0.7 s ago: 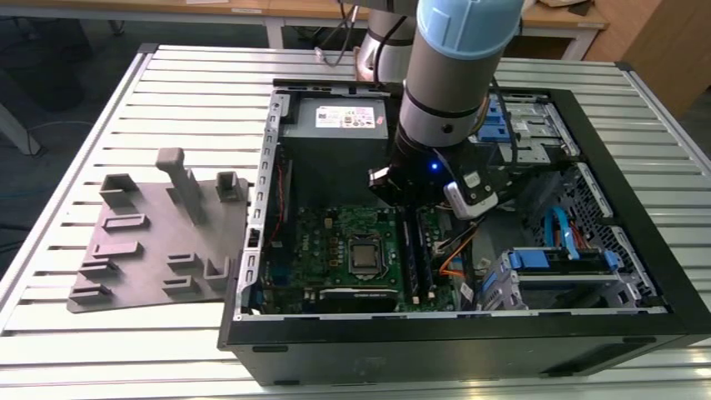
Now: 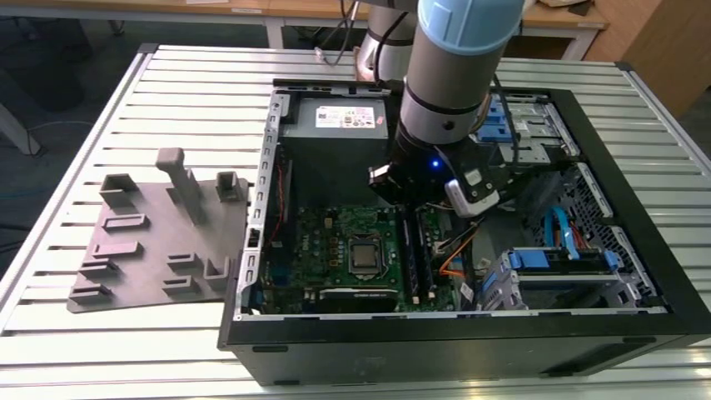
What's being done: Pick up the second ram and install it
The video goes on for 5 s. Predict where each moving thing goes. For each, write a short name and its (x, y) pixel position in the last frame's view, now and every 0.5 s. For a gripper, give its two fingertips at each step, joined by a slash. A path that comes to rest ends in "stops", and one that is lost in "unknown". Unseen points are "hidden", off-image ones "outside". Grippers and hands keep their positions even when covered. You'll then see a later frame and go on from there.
gripper: (408, 212)/(408, 212) (408, 216)/(408, 216) (409, 226)/(409, 226) (410, 237)/(410, 237) (412, 249)/(412, 249) (413, 256)/(413, 256) (413, 259)/(413, 259) (413, 258)/(413, 258) (416, 250)/(416, 250) (419, 241)/(419, 241) (421, 235)/(421, 235)

